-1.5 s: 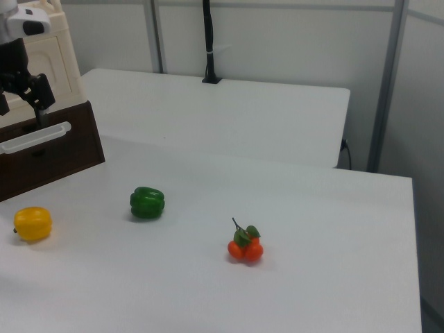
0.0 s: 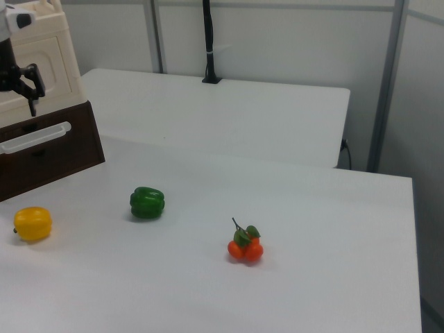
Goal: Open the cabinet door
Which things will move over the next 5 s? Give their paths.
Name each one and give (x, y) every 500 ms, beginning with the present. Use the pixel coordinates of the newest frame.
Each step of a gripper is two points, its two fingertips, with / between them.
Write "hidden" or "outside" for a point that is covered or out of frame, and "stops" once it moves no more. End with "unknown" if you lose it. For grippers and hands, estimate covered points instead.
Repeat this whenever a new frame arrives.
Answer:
gripper: (33, 115)/outside (9, 103)/outside outside outside outside outside outside outside outside outside outside

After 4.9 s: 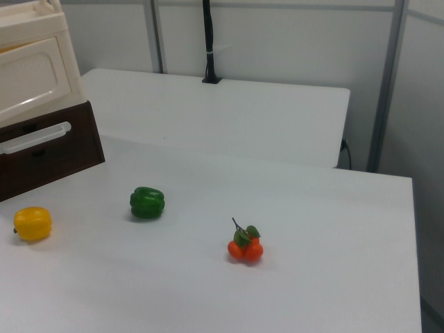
cream cabinet door: (21, 78) (25, 81) (28, 83) (37, 84) (50, 84) (64, 85) (72, 83) (78, 80) stops
gripper: outside outside outside (18, 112)/(13, 113) (53, 115)/(41, 117) (77, 104)/(65, 106) (103, 94)/(90, 96) (114, 84)/(98, 87) (127, 76)/(102, 80) (130, 78)/(91, 82) (94, 105)/(53, 97)

